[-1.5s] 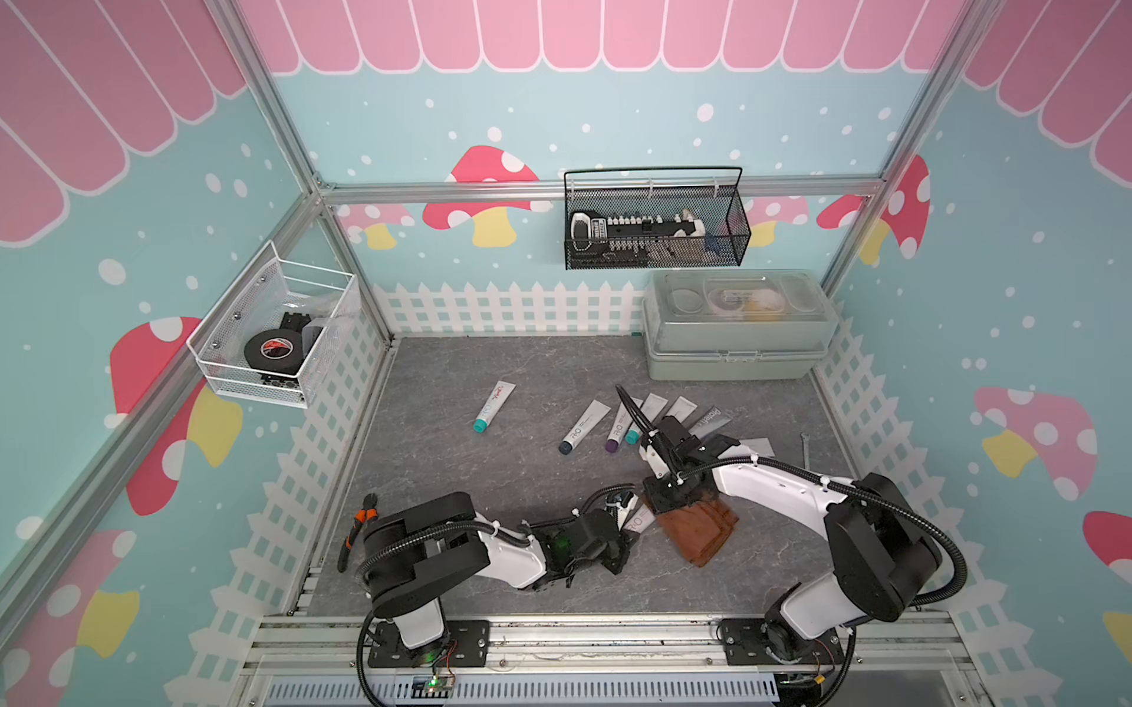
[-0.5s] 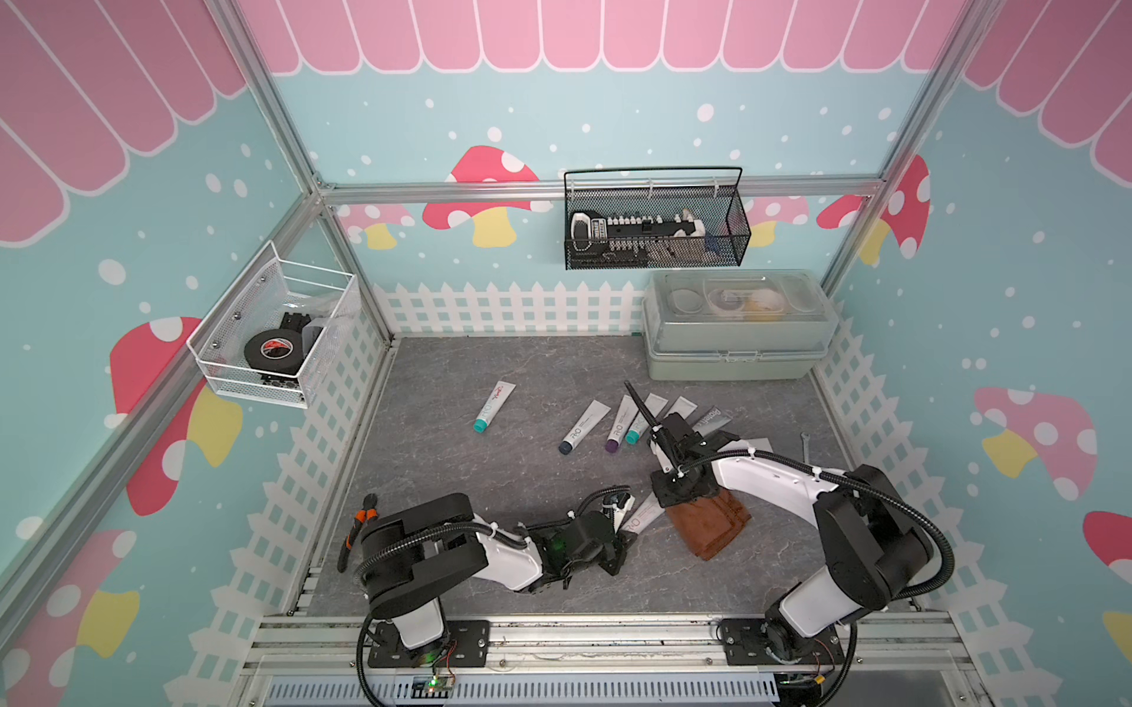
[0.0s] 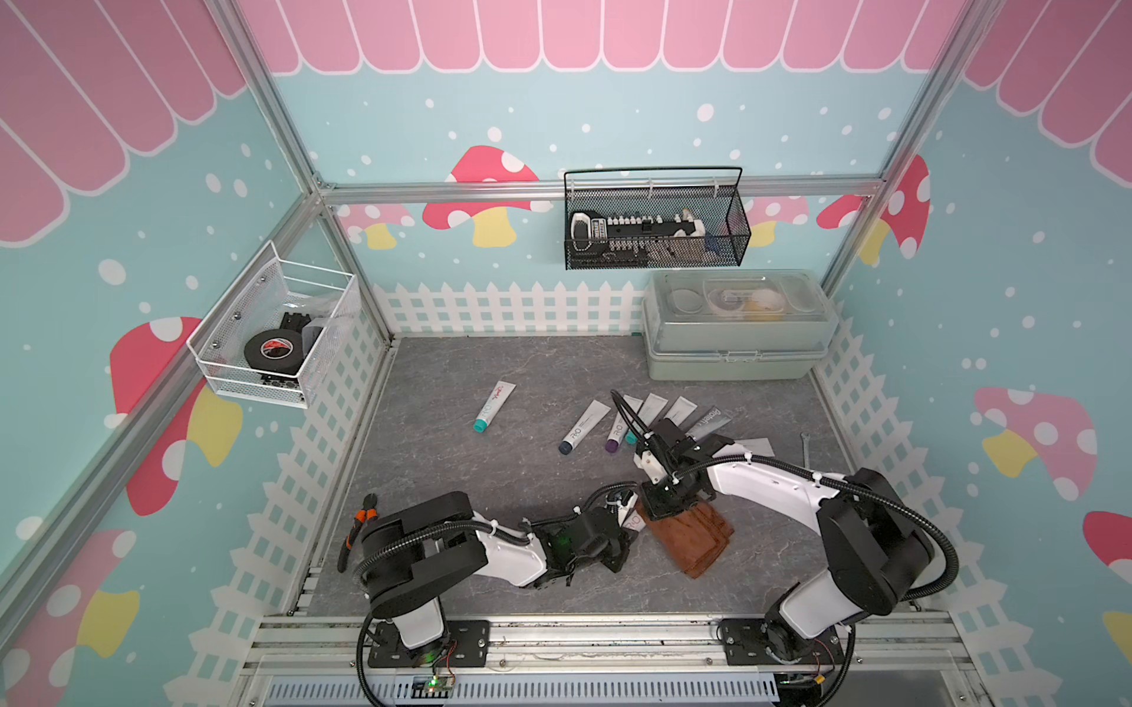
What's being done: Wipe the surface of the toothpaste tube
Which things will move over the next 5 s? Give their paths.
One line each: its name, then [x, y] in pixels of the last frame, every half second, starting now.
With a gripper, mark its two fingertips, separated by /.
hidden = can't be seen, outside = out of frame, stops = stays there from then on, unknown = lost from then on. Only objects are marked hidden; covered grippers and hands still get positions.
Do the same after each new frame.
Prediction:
brown cloth: [688, 534] [689, 526] [689, 519] [692, 516] [698, 521] [703, 519] [708, 520] [691, 532] [705, 527] [720, 525] [720, 525]
white toothpaste tube with pink cap: [635, 520] [636, 519] [636, 518] [637, 519] [638, 521] [639, 521] [640, 518] [636, 520] [627, 515] [602, 500] [573, 476]
robot's left gripper: [626, 529]/[636, 536] [625, 528]/[634, 535] [629, 528]/[638, 535] [626, 531]/[635, 538] [628, 531]/[637, 539] [627, 531]/[636, 539] [623, 533]/[633, 540] [627, 530]/[636, 537] [616, 532]/[626, 539] [581, 522]/[592, 527] [563, 502]/[574, 505]
robot's right gripper: [650, 512]/[651, 512] [668, 492]/[670, 492] [645, 504]/[647, 504] [664, 484]/[666, 483] [655, 499]/[657, 498] [662, 494]/[664, 494] [672, 496]/[674, 495] [646, 512]/[647, 511] [672, 499]/[680, 498] [670, 494]/[696, 488] [662, 487]/[689, 479]

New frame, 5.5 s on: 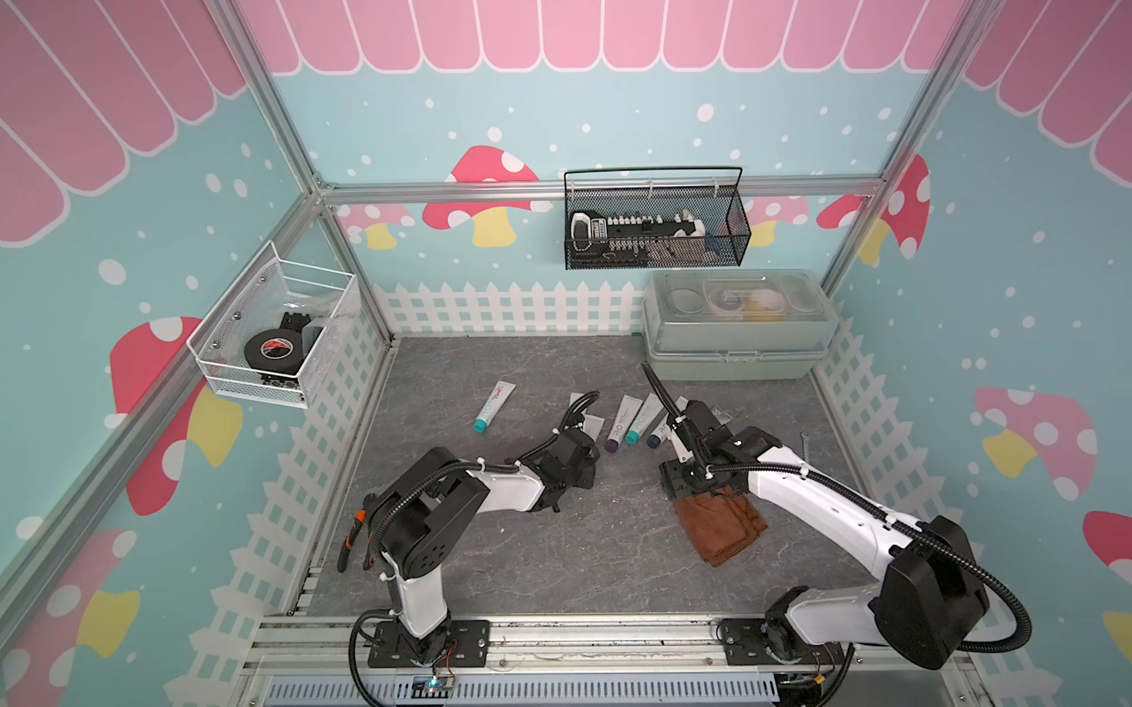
white toothpaste tube with teal cap: [493, 407] [493, 407] [493, 407] [493, 407] hidden [495, 405] [494, 405] [504, 406] [543, 420] [606, 454] [641, 504]
robot's left gripper: [579, 459]/[589, 461] [595, 442]/[608, 446] [585, 429]/[609, 435] [538, 410]/[563, 411] [468, 415]/[492, 408] [472, 406]/[495, 399] [480, 418]/[498, 413] [497, 424]/[506, 422] [532, 421]/[540, 421] [596, 475]/[605, 479] [626, 524]/[636, 533]
robot's right gripper: [664, 485]/[692, 477] [664, 485]/[692, 478] [664, 487]/[692, 479] [663, 487]/[691, 480] [662, 490]/[690, 482] [659, 493]/[687, 485] [659, 493]/[687, 484] [659, 492]/[687, 484] [662, 490]/[690, 482] [678, 475]/[708, 468] [687, 474]/[718, 469]

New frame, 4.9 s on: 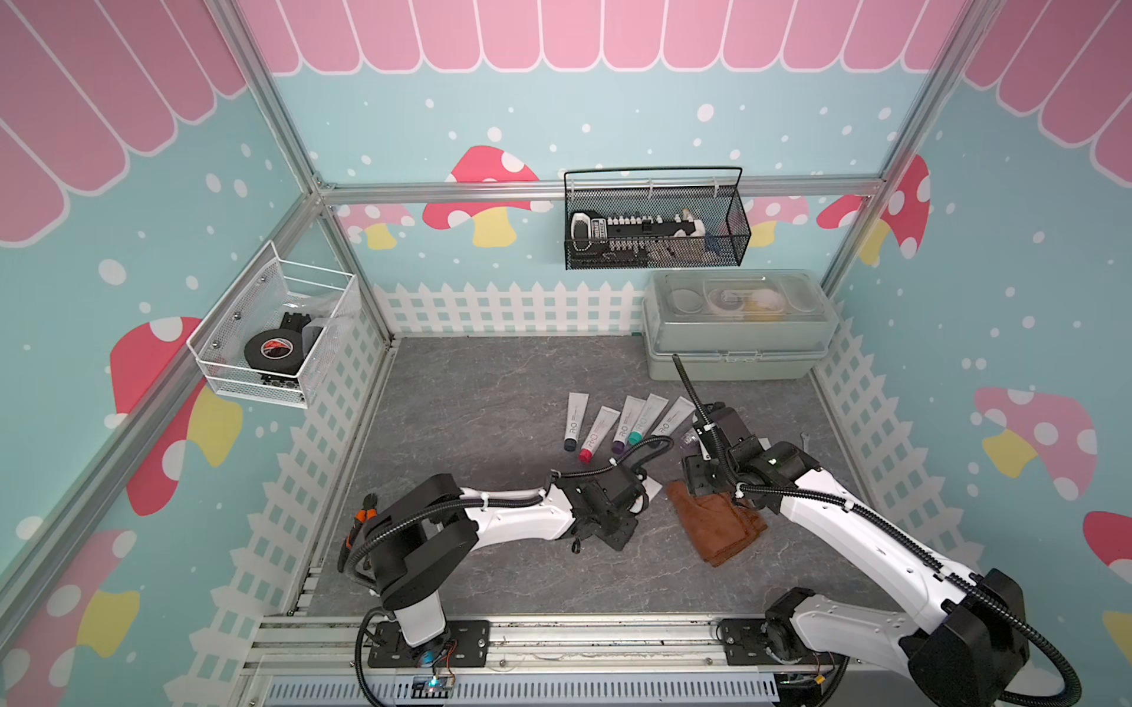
brown cloth: [720, 525] [720, 525] [720, 525] [718, 525] [707, 524] [698, 525] stops
white toothpaste tube with teal cap: [639, 500] [645, 512] [640, 516] [637, 517] stops
robot's right gripper: [686, 472]/[717, 467] [686, 479]/[719, 474] [671, 492]/[698, 486] [667, 501]/[692, 496] [676, 493]/[682, 492] [647, 505]/[651, 504] [658, 497]/[661, 497] [651, 510]/[653, 509] [659, 504]/[662, 503] [646, 510]/[648, 509] [649, 502]/[652, 501]

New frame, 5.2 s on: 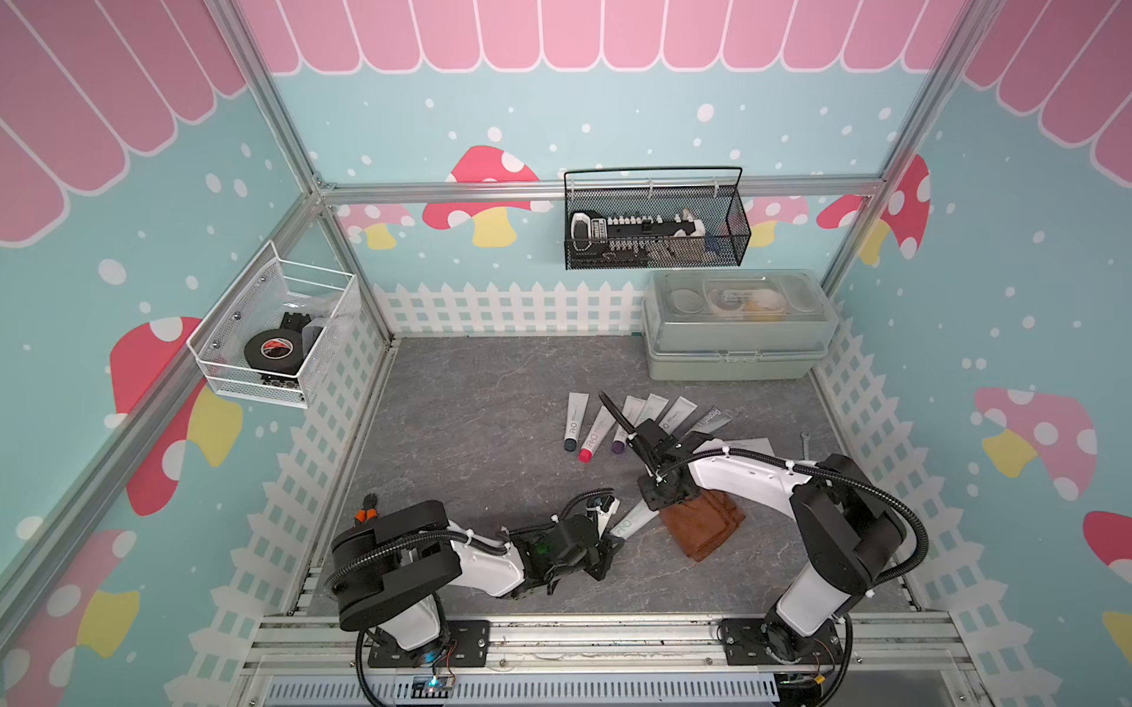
brown cloth: [702, 521] [677, 532] [683, 528] [692, 521] [689, 518] [690, 517] [687, 517] [692, 509] [692, 517] [696, 514] [700, 511]
robot's right gripper: [661, 496]/[663, 495] [635, 514]/[638, 513] [656, 496]/[659, 495] [647, 502]/[650, 501] [645, 498]/[648, 497] [655, 492]/[658, 490] [637, 506]/[640, 505] [656, 486]/[659, 485] [638, 506]/[641, 505] [641, 496]/[645, 494] [656, 490]/[660, 489]

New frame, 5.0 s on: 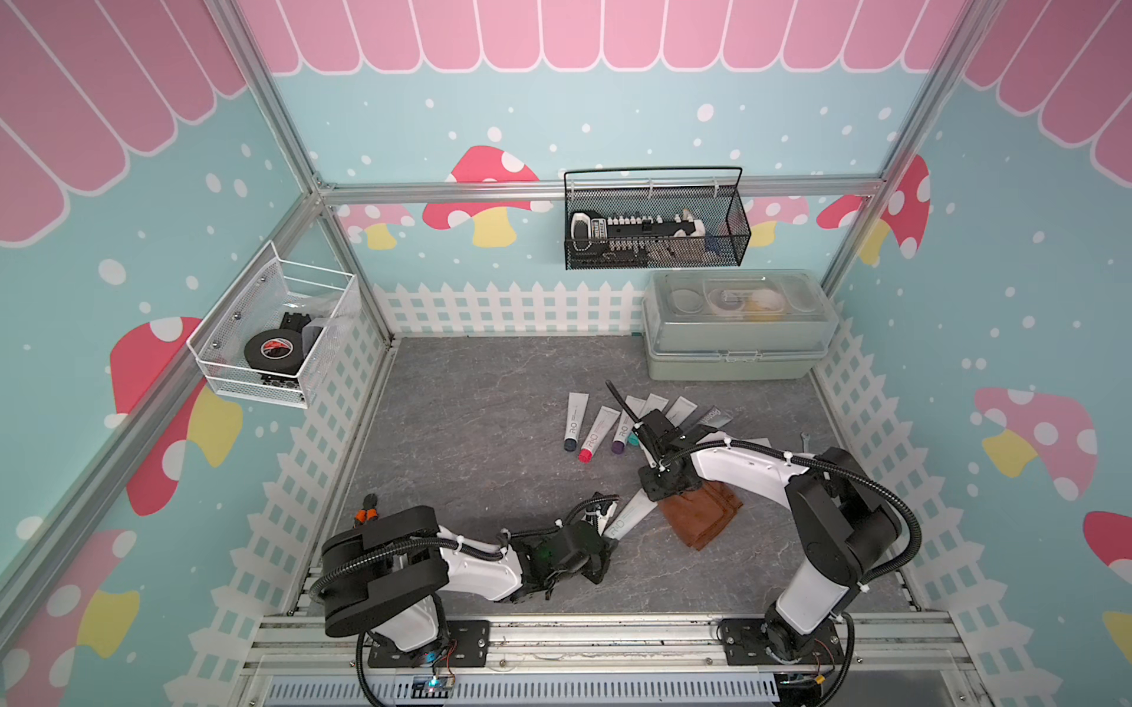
brown cloth: [700, 511] [686, 515] [680, 518] [686, 518] [693, 518] [689, 523] [673, 533] [674, 528] [674, 527] [674, 525] [691, 508]
robot's right gripper: [656, 490]/[660, 489] [628, 508]/[631, 507] [649, 488]/[652, 487] [641, 501]/[644, 500] [631, 511]/[634, 510] [654, 498]/[657, 497] [628, 521]/[631, 519] [644, 509]/[647, 507] [650, 503]/[654, 502] [633, 509]/[636, 507] [656, 487]/[659, 486]

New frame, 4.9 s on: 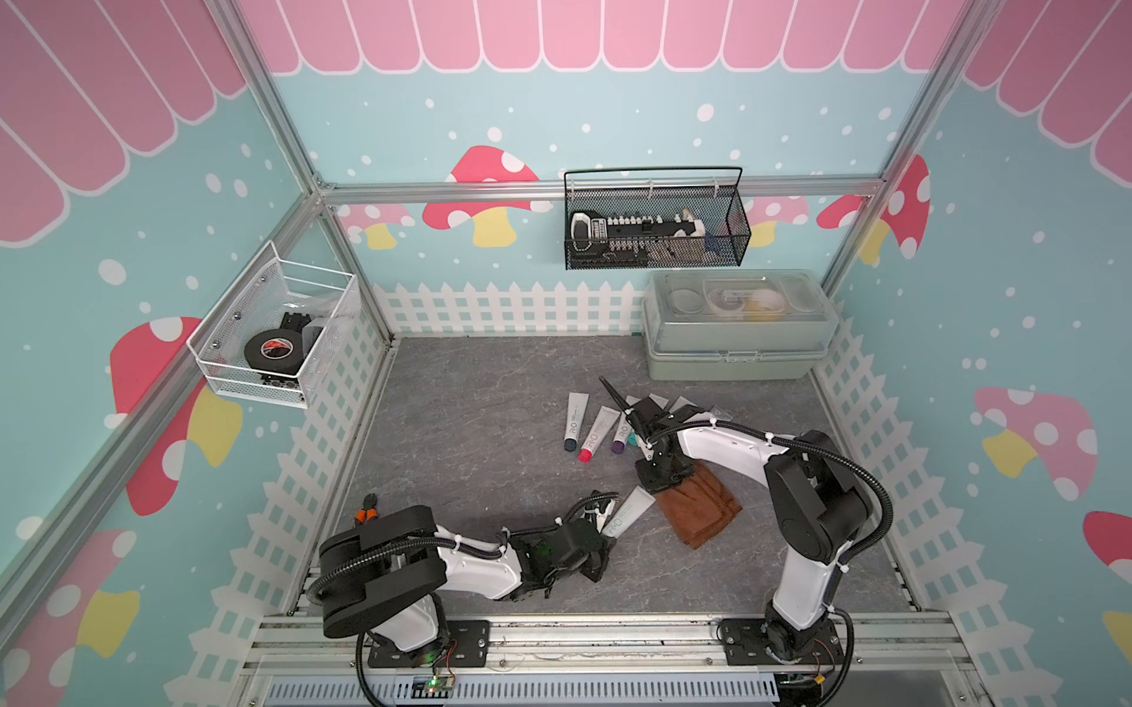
brown cloth: [697, 504] [667, 523] [684, 510] [691, 509] [695, 511] [695, 511] [695, 511] [693, 514] [685, 521] [669, 528] [669, 528]
white toothpaste tube with teal cap: [624, 516] [619, 521] [612, 517] [576, 506] [534, 493] [534, 460] [555, 433] stops
robot's left gripper: [604, 536]/[614, 543] [608, 536]/[617, 542] [600, 538]/[610, 544] [549, 539]/[561, 543] [523, 521]/[536, 522] [528, 485]/[540, 484] [548, 451]/[560, 451] [545, 441]/[569, 441] [525, 452]/[551, 451] [518, 467]/[544, 467] [517, 467]/[544, 467]
robot's right gripper: [658, 487]/[661, 485] [624, 506]/[628, 504] [642, 491]/[646, 489] [650, 491]/[663, 486] [637, 485]/[676, 469] [639, 481]/[679, 466] [644, 491]/[683, 477] [647, 520]/[685, 503] [650, 520]/[666, 514] [613, 510]/[652, 496] [615, 502]/[647, 491]

